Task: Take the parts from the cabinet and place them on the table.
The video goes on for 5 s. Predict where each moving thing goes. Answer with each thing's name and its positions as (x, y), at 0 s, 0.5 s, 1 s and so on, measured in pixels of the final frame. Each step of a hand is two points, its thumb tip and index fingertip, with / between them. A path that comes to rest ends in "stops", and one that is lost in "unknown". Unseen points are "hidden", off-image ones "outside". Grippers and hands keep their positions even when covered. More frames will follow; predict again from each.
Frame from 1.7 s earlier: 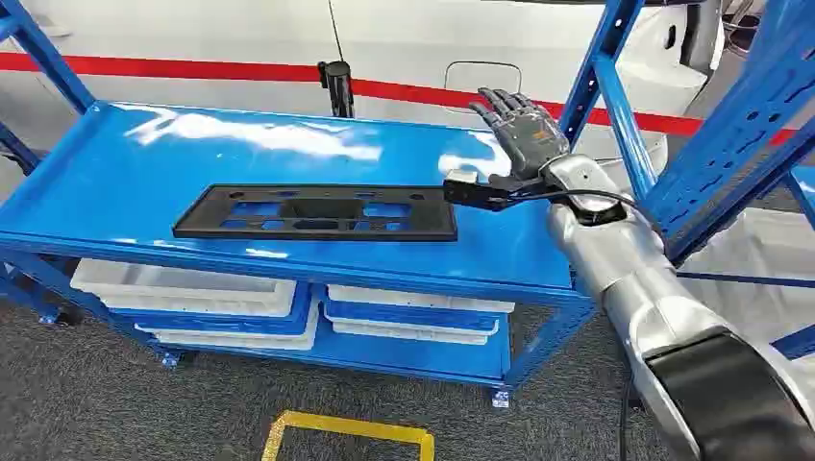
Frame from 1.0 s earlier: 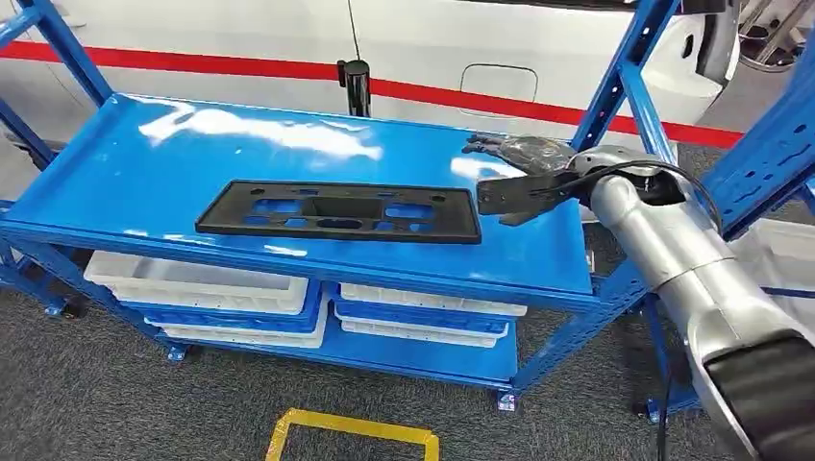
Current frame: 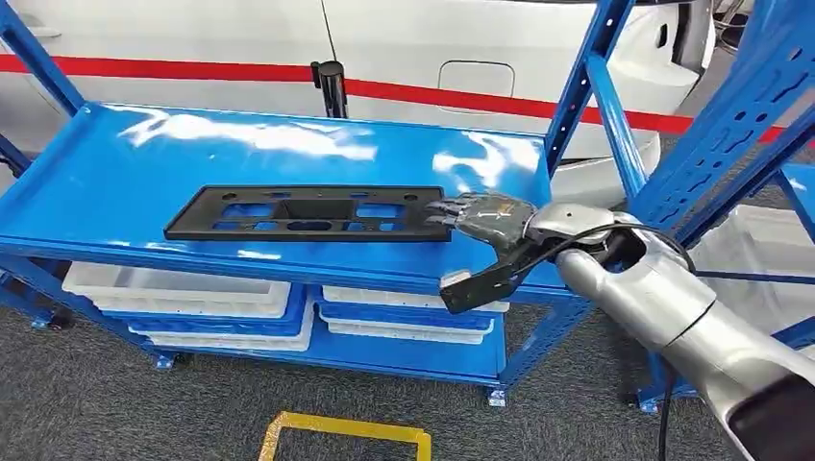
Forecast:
right robot hand: (458, 242)/(427, 220) (439, 264)/(394, 231) (419, 286)/(361, 241) (398, 289)/(343, 246) (376, 287)/(330, 249) (358, 282)/(320, 249) (353, 267)/(321, 237) (355, 257)/(325, 223) (365, 250)/(340, 213) (382, 230)/(366, 203) (400, 208)/(392, 190)

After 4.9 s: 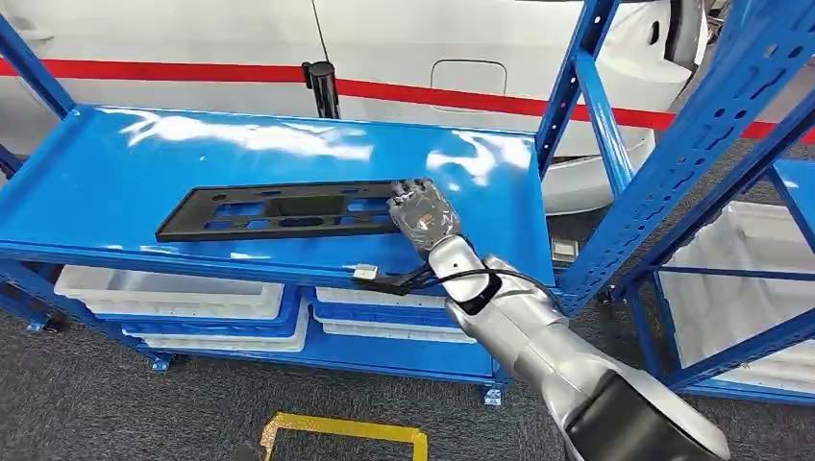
black license plate holder: (302, 210) (295, 178) (289, 146) (301, 124) (341, 116) (343, 117) (350, 113) (356, 112) (360, 115) (354, 117) (360, 115)
right robot hand: (397, 213)/(390, 195) (411, 188)/(403, 170) (425, 164)/(417, 146) (448, 151)/(441, 133) (486, 155)/(481, 138) (488, 154)/(483, 138) (495, 151)/(490, 134) (500, 151)/(495, 134) stops

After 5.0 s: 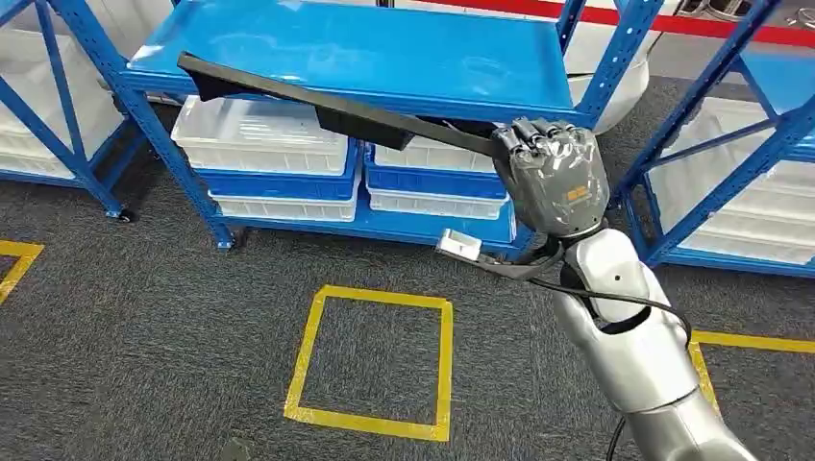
black license plate holder: (360, 115) (362, 111) (364, 108) (368, 105) (377, 103) (377, 103) (382, 113) (388, 120) (386, 128) (384, 131) (396, 124)
right robot hand: (504, 154)/(500, 136) (506, 150)/(502, 132) (507, 147)/(504, 128) (510, 143)/(507, 124) (517, 139)/(515, 122) (519, 141)/(518, 124) (523, 150)/(523, 132) (527, 156)/(526, 139) (523, 159)/(520, 142) (517, 158)/(511, 139) (527, 150)/(522, 132)

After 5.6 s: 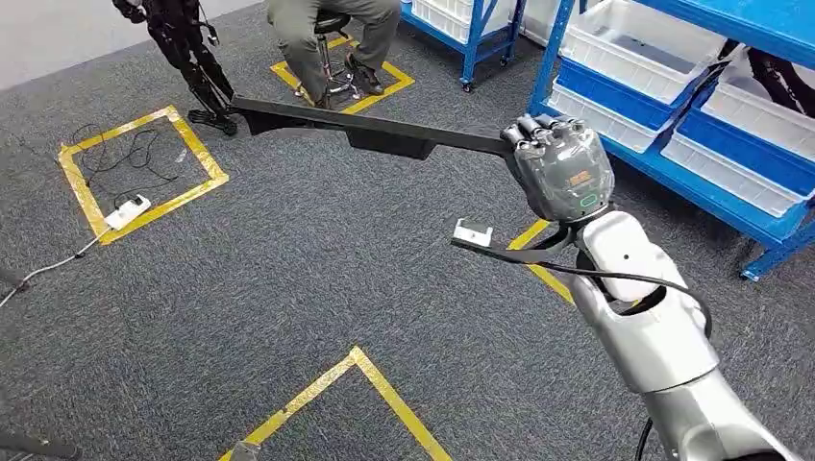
black license plate holder: (390, 134) (352, 147) (315, 160) (330, 157) (331, 157) (335, 160) (339, 165) (357, 162) (367, 164) (361, 171) (363, 170)
right robot hand: (513, 154)/(507, 135) (474, 164)/(467, 146) (436, 174)/(428, 157) (450, 177)/(442, 159) (451, 175)/(444, 157) (453, 178)/(446, 160) (455, 181)/(448, 164) (471, 180)/(464, 162) (470, 174)/(462, 157) (457, 178)/(450, 160) (457, 178)/(449, 160)

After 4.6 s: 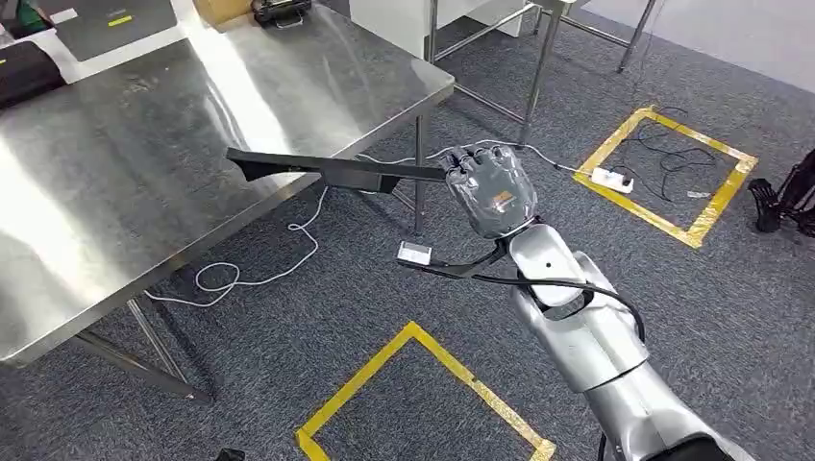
black license plate holder: (359, 173) (365, 170) (376, 167) (375, 165) (374, 165) (379, 167) (384, 169) (386, 170) (391, 171) (413, 166) (434, 160)
right robot hand: (455, 180)/(447, 162) (457, 178)/(450, 160) (466, 175)/(459, 157) (464, 172)/(456, 153) (460, 172)/(453, 153) (464, 175)/(456, 155) (467, 177)/(460, 157) (469, 179)/(462, 159) (474, 180)/(468, 160) (496, 178)/(490, 156) (517, 176)/(512, 153)

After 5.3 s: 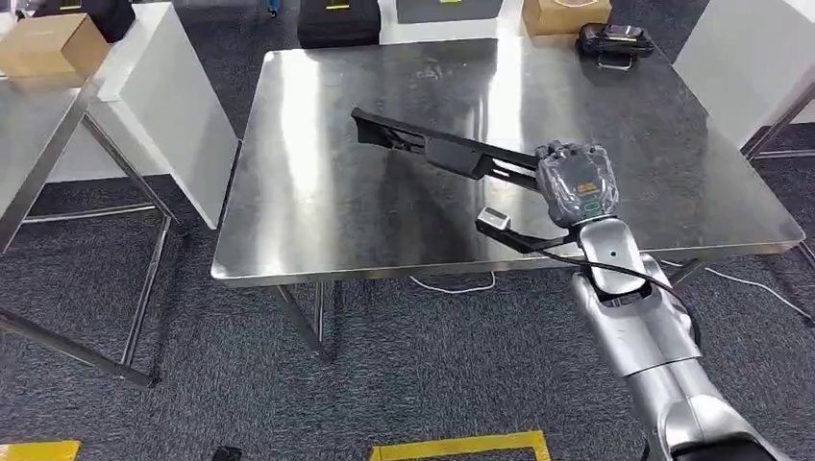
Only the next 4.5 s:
black license plate holder: (458, 154) (468, 157) (470, 160) (462, 169) (454, 178) (441, 199) (426, 226) (444, 228) (461, 229) (463, 229)
right robot hand: (544, 176)/(540, 152) (551, 185)/(548, 160) (556, 191)/(554, 166) (547, 205)/(551, 157) (538, 220)/(548, 149) (546, 215)/(567, 136) (565, 197)/(601, 120) (594, 198)/(622, 117) (620, 196)/(629, 117) (604, 205)/(604, 127)

